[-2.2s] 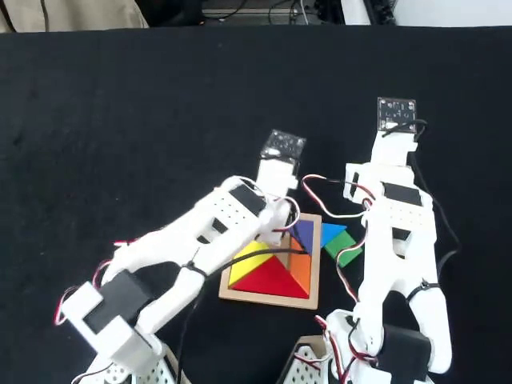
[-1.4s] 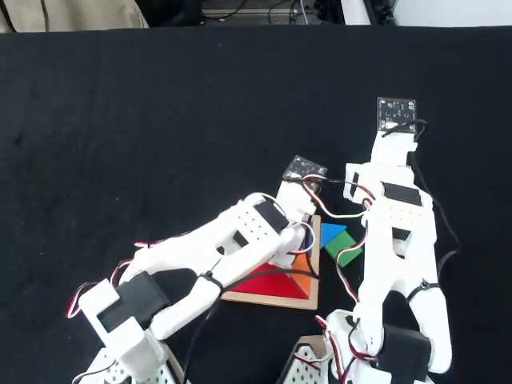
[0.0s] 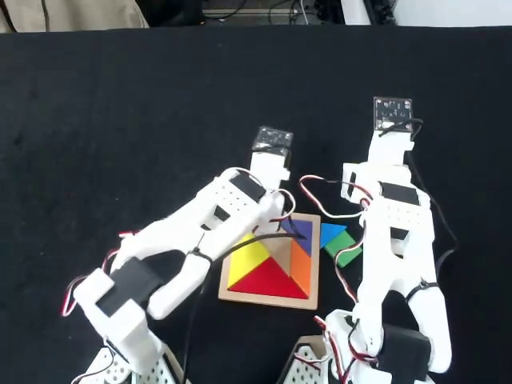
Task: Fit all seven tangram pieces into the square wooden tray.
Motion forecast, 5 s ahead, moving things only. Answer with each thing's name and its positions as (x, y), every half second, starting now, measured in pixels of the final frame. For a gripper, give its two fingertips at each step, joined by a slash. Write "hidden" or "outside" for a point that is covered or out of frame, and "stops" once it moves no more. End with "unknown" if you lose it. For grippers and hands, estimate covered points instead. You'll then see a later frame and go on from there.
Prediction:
square wooden tray: (270, 258) (268, 254) (251, 237) (244, 227) stops
large red triangle: (269, 281) (266, 278) (252, 260) (244, 249) stops
large yellow triangle: (246, 254) (243, 250) (226, 237) (218, 227) stops
purple triangle: (300, 232) (298, 229) (275, 208) (267, 198) stops
orange parallelogram: (300, 267) (298, 264) (280, 241) (272, 232) stops
small tan triangle: (282, 257) (280, 254) (262, 234) (255, 224) stops
green square: (343, 249) (343, 249) (343, 249) (343, 249) (343, 249) (343, 249) (343, 249) hidden hidden hidden (294, 200)
left gripper: (261, 228)/(269, 230) (253, 221)/(261, 222) (232, 206)/(240, 206) (224, 196)/(232, 195) (163, 176)/(182, 171) (94, 208)/(122, 198) (93, 243)/(123, 230) (102, 242)/(132, 226) stops
right gripper: (359, 200)/(386, 202) (359, 200)/(386, 202) (359, 200)/(386, 202) (359, 201)/(386, 203) (363, 212)/(391, 205) (358, 239)/(383, 223) (341, 262)/(365, 243) (335, 259)/(356, 240) (335, 254)/(356, 236) (336, 250)/(355, 233) (299, 219)/(317, 201)

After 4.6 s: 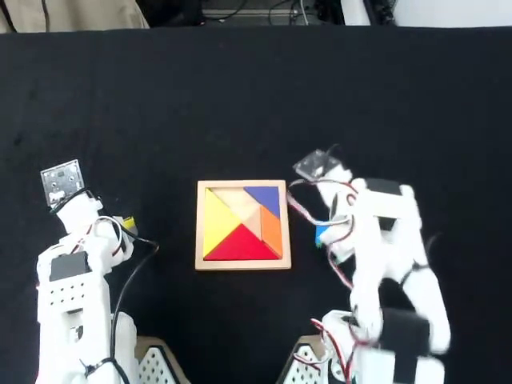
green square: hidden (294, 200) hidden (246, 198) (243, 202) (244, 209) stops
right gripper: (336, 249)/(354, 233) (290, 211)/(308, 194) (238, 198)/(258, 181) (237, 206)/(256, 190) (234, 210)/(254, 194) (234, 216)/(254, 200) stops

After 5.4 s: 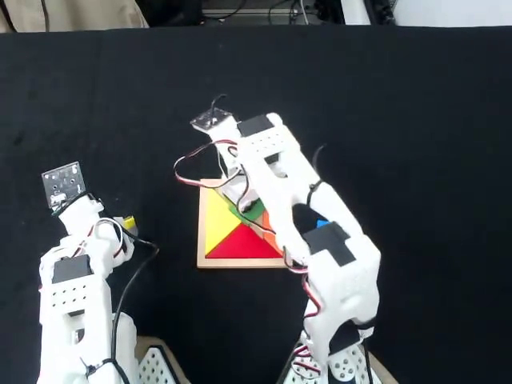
small blue triangle: (325, 230) hidden hidden hidden hidden hidden hidden (325, 230) (325, 230) (321, 216) (320, 216)
right gripper: (238, 209)/(259, 193) (238, 201)/(253, 188) (239, 201)/(251, 190) (226, 205)/(236, 196) (231, 203)/(240, 195) (229, 199)/(238, 191) (244, 199)/(253, 191) (315, 200)/(326, 192) (342, 222)/(354, 214) (336, 222)/(352, 211) (325, 223)/(345, 209)

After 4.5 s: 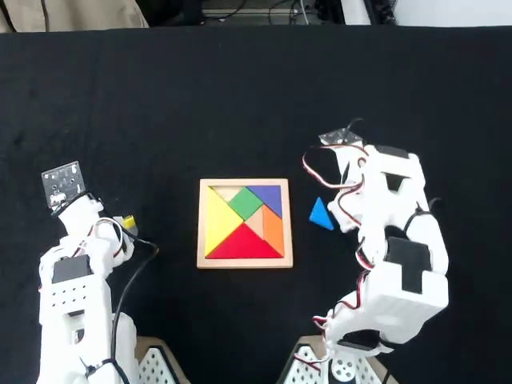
right gripper: (336, 222)/(352, 211) (325, 223)/(345, 209) (315, 224)/(338, 208) (307, 225)/(331, 208) (310, 225)/(326, 212) (310, 221)/(323, 209) (290, 204)/(300, 191) (238, 200)/(239, 184) (227, 199)/(229, 183) stops

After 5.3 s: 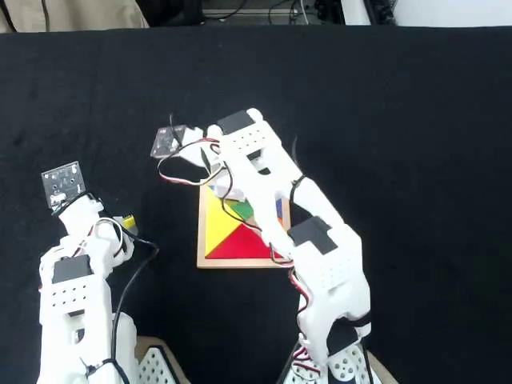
left gripper: (102, 241)/(133, 223) (102, 241)/(133, 223) (102, 241)/(133, 223) (72, 161)/(117, 150) (64, 162)/(120, 157) (66, 157)/(113, 150) (87, 192)/(128, 186) (113, 238)/(149, 236) (120, 254)/(154, 249) (121, 259)/(155, 252) (123, 257)/(157, 254)
right gripper: (230, 198)/(233, 179) (238, 186)/(241, 167) (293, 176)/(306, 163) (313, 152)/(323, 147) (344, 152)/(351, 150) (376, 147)/(382, 147) (362, 185)/(368, 185) (336, 235)/(342, 233) (332, 247)/(338, 246) stops

